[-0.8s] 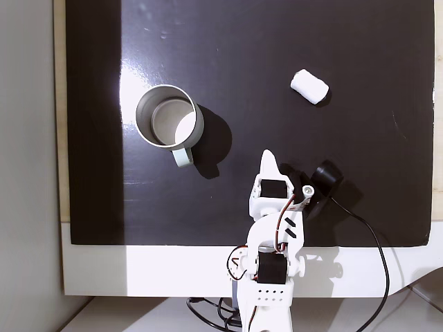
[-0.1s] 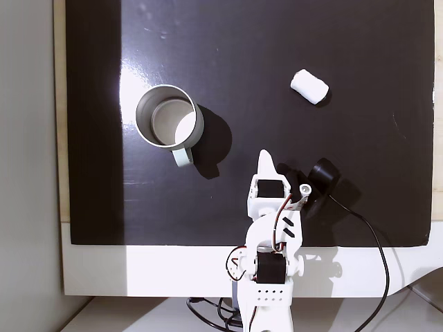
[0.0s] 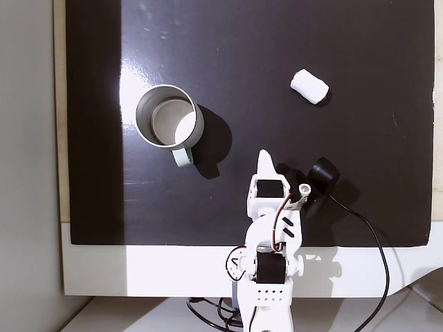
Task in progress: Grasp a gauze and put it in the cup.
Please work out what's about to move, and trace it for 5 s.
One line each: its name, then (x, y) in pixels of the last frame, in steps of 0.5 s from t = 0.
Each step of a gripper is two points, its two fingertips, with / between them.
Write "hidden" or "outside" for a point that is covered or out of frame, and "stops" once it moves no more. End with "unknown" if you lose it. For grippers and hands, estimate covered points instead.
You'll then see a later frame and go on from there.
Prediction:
gripper: (266, 151)/(266, 151) (267, 153)/(267, 153) (280, 140)/(280, 140) (291, 140)/(291, 140) (294, 120)/(309, 93) (304, 114)/(325, 77) (299, 108)/(316, 73) (295, 110)/(300, 98) (297, 106)/(299, 100) (289, 95)/(291, 88) (231, 80)/(231, 73)

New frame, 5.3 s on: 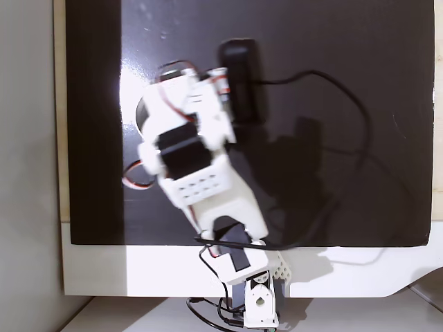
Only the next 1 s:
gripper: (174, 91)/(172, 85) (152, 128)/(149, 122) (155, 129)/(137, 98)

